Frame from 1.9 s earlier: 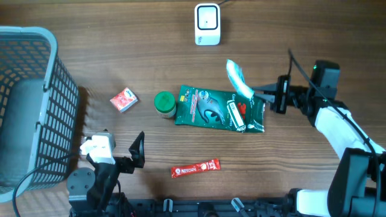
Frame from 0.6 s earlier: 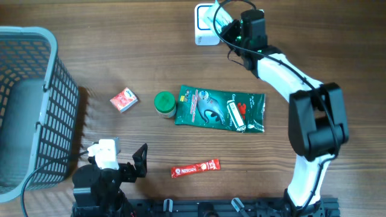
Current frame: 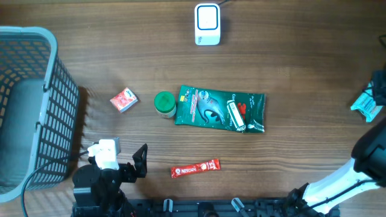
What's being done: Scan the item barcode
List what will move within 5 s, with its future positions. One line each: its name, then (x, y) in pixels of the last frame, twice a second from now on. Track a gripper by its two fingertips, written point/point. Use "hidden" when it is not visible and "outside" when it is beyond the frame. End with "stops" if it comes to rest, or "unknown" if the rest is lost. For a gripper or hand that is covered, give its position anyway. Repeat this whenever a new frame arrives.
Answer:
white and green gum pack: (236, 115) (236, 115) (236, 115) (227, 113) (216, 111) (215, 110) (211, 108) stops
robot's right gripper: (383, 89)/(384, 96) (234, 85)/(252, 94) (249, 111)/(249, 111) (230, 116)/(230, 116) (220, 102)/(221, 102) (229, 109)/(229, 109) (222, 102)/(222, 102) (203, 100)/(203, 100) (223, 95)/(232, 97) (222, 102)/(222, 102) (216, 99)/(216, 99)

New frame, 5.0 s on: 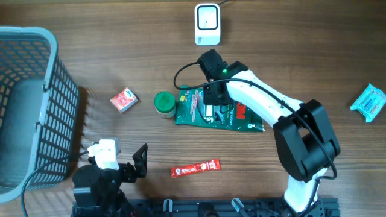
white and green gum pack: (209, 107) (202, 108) (202, 108) (202, 108) hidden (204, 107) (215, 134) (222, 117) (225, 41) (224, 13) hidden
robot's right gripper: (216, 99)/(216, 99) (202, 103)/(203, 103) (186, 103)/(214, 102) (193, 113)/(207, 112) (199, 112)/(201, 112) (211, 99)/(212, 99) (227, 136)/(228, 136) (220, 161)/(221, 160) (230, 40)/(231, 40) (233, 18)/(233, 17) (239, 22)/(240, 21)

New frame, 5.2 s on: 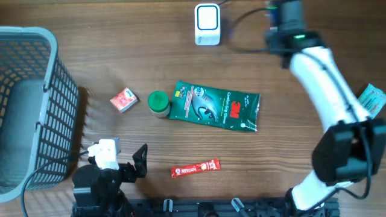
small jar with green lid: (159, 104) (159, 104) (159, 104) (159, 104) (173, 108) (191, 105) (198, 103) (197, 104) (189, 105) (181, 111) (180, 113)
green 3M gloves package: (215, 107) (215, 107) (215, 107) (215, 107) (228, 107) (244, 107) (250, 107) stops
robot's right gripper: (284, 37)/(286, 36) (321, 69)/(338, 93) (176, 86)/(203, 88) (144, 96)/(172, 96) (155, 110)/(175, 105) (184, 104)/(210, 90) (200, 84)/(221, 112) (194, 92)/(202, 118) (191, 89)/(204, 108) (188, 95)/(212, 103) (175, 91)/(205, 91)

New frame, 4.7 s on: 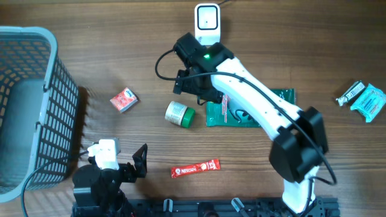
small jar with green lid: (180, 115) (181, 113) (182, 112) (183, 113) (191, 114) (208, 117) (227, 140) (224, 99) (216, 43) hidden hidden
robot's right gripper: (182, 91)/(210, 98) (168, 90)/(197, 89) (169, 96)/(197, 104) (169, 110)/(194, 119) (173, 115)/(196, 117) (191, 107)/(215, 110) (211, 147)/(237, 151) (200, 105)/(223, 107) (202, 15)/(227, 18) (195, 4)/(218, 7) (291, 16)/(315, 25)

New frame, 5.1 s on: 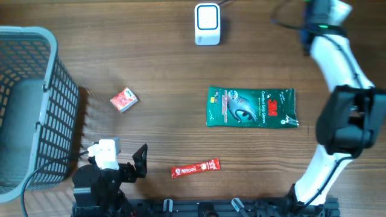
red Nescafe stick sachet: (195, 168) (195, 168) (195, 168) (195, 168) (195, 168) (195, 168) (195, 161) (194, 150) (194, 138) (194, 139) hidden
robot's right gripper: (318, 28)/(341, 39) (364, 65)/(381, 87) outside/(358, 24) (202, 113)/(228, 113) (205, 155)/(227, 147) (190, 194)/(209, 174) (195, 163)/(206, 157) (193, 127)/(210, 126) (197, 134)/(217, 117) (188, 146)/(201, 122) (203, 150)/(203, 149)

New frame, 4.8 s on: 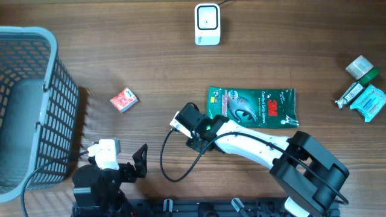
red Nescafe stick sachet: hidden hidden (185, 135) (194, 114) (204, 109) (209, 110) (214, 99) (218, 60) (221, 21) (246, 14) (270, 21)
robot's right gripper: (197, 136)/(198, 135) (190, 146)/(191, 146) (176, 138)/(176, 139) (191, 114)/(191, 114) (205, 106)/(205, 106) (206, 107)/(206, 108) (229, 118)/(229, 118) (243, 59)/(243, 59) (220, 20)/(221, 20) (217, 7)/(217, 7) (333, 41)/(333, 41)

